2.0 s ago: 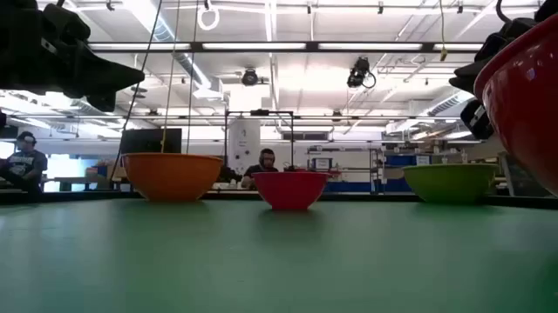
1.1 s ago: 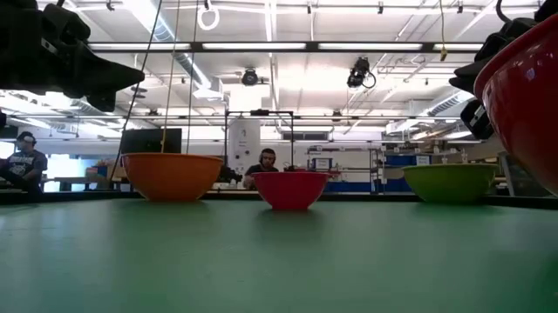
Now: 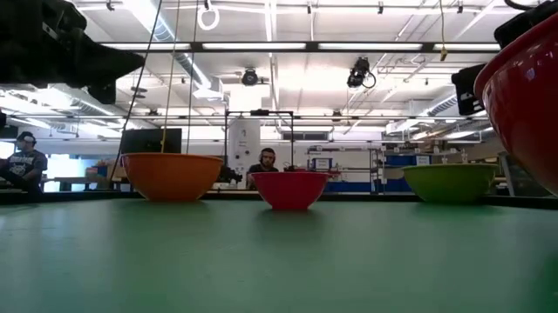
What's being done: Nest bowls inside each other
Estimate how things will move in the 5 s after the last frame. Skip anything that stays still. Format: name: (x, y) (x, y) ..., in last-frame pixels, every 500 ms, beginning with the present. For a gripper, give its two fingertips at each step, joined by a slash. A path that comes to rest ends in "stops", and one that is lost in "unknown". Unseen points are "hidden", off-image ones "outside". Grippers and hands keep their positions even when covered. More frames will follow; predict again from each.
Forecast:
orange bowl: (172, 177) (172, 177) (172, 177) (172, 177) (172, 177) (172, 177) (174, 177) (171, 177) (170, 176) (192, 165) (304, 118)
robot's left gripper: (142, 59)/(141, 58) (142, 51)/(141, 50) (155, 99)/(153, 94) (173, 89)/(177, 81) (172, 117)/(176, 121) (161, 151)/(164, 161) (157, 161)/(160, 171) (166, 137)/(172, 142) (145, 143)/(150, 151) (146, 142)/(150, 150) (159, 121)/(162, 127)
robot's right gripper: (460, 75)/(453, 79) (445, 49)/(440, 55) (418, 85)/(417, 92) (353, 59)/(357, 73) (273, 70)/(283, 80) (262, 103)/(273, 111) (254, 101)/(266, 110) (220, 122)/(235, 133) (203, 151)/(218, 162) (215, 167)/(217, 169) (247, 103)/(249, 104)

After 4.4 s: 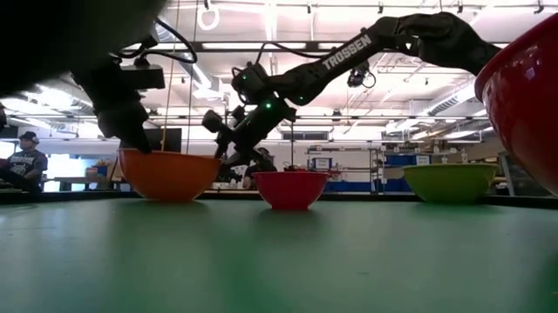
orange bowl: (169, 175) (282, 128) (394, 81) (508, 49) hidden hidden hidden hidden hidden hidden hidden
green bowl: (450, 183) (450, 183) (450, 183) (450, 183) (450, 183) (450, 183) (450, 183) (450, 183) (456, 167) (477, 130) (522, 94)
robot's left gripper: (146, 142)/(150, 150) (152, 134)/(154, 142) (160, 74)/(161, 73) (167, 53)/(163, 46) (172, 44)/(169, 32) (180, 66)/(180, 59) (188, 103)/(188, 104) (173, 121)/(173, 124) (171, 123)/(169, 128) (182, 122)/(178, 130) (215, 102)/(215, 105)
robot's right gripper: (210, 162)/(217, 168) (234, 122)/(236, 123) (340, 59)/(341, 60) (508, 43)/(508, 45) outside (466, 60)/(465, 71) (423, 115)/(432, 114) (422, 164)/(431, 161) (432, 179)/(433, 178) (467, 116)/(468, 116) (544, 70)/(544, 71)

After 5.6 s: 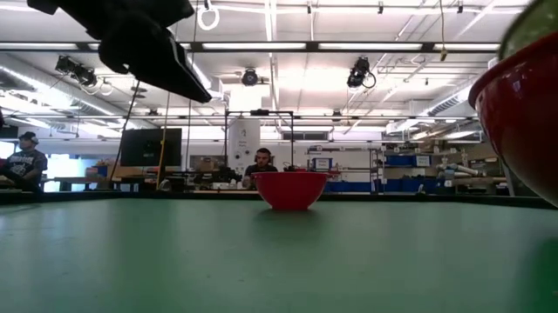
robot's left gripper: (209, 97)/(206, 97) (163, 103)/(153, 101) outside outside outside outside outside outside (2, 143)/(2, 143) (5, 73)/(4, 73) outside
robot's right gripper: outside outside outside/(409, 5) (255, 11)/(267, 43) (116, 77)/(142, 104) outside/(28, 148) outside/(7, 197) outside outside outside/(4, 182) outside/(5, 182)

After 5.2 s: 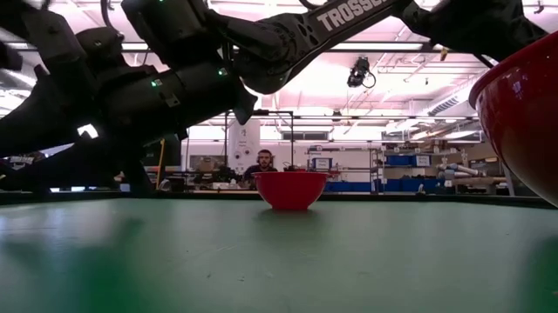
teal bowl: hidden hidden (13, 149) (75, 129) (193, 78) (418, 14) (551, 23) hidden hidden hidden hidden
small pink-red bowl: (290, 190) (290, 190) (290, 190) (290, 190) (290, 190) (290, 190) (290, 190) (290, 190) (290, 190) (259, 185) (254, 189)
robot's left gripper: outside outside outside (69, 104)/(69, 104) (110, 59)/(106, 52) outside (202, 2)/outside (244, 16)/outside (234, 82)/(240, 68) (214, 111)/(218, 102) (206, 138)/(212, 136)
robot's right gripper: outside outside (85, 118)/(113, 137) (121, 116)/(148, 123) (239, 98)/(240, 98) (410, 17)/(410, 18) outside outside/(541, 76) (331, 114)/(343, 120) (307, 188)/(320, 192) (286, 167)/(299, 174)

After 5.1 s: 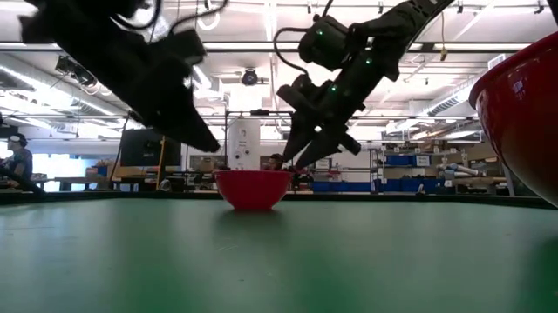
small pink-red bowl: (253, 190) (290, 162) (326, 135) hidden hidden hidden hidden hidden hidden hidden hidden
robot's left gripper: (209, 148)/(216, 147) (228, 185)/(238, 189) (233, 181)/(240, 183) (227, 117)/(233, 110) (229, 66)/(233, 51) (226, 39)/(231, 19) (198, 37)/(200, 25) (169, 22)/(168, 16) (140, 61)/(140, 60) (137, 42)/(137, 42) (133, 40)/(133, 40)
robot's right gripper: (281, 162)/(293, 169) (279, 179)/(291, 186) (309, 174)/(311, 175) (436, 68)/(436, 70) outside outside (448, 14)/(448, 22) (399, 5)/(399, 5) (439, 34)/(439, 34) (451, 50)/(450, 50) (440, 69)/(440, 69)

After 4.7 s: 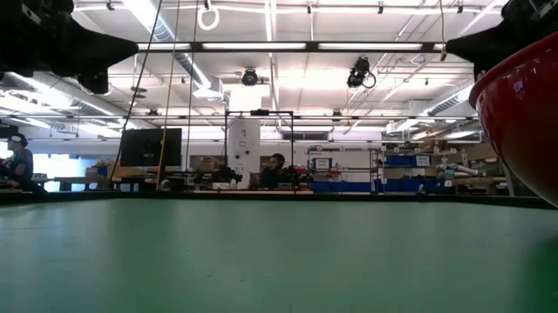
robot's left gripper: (135, 46)/(135, 46) (130, 43)/(130, 43) (138, 59)/(137, 58) stops
robot's right gripper: (446, 44)/(446, 45) (439, 78)/(438, 79) (439, 82)/(438, 84) stops

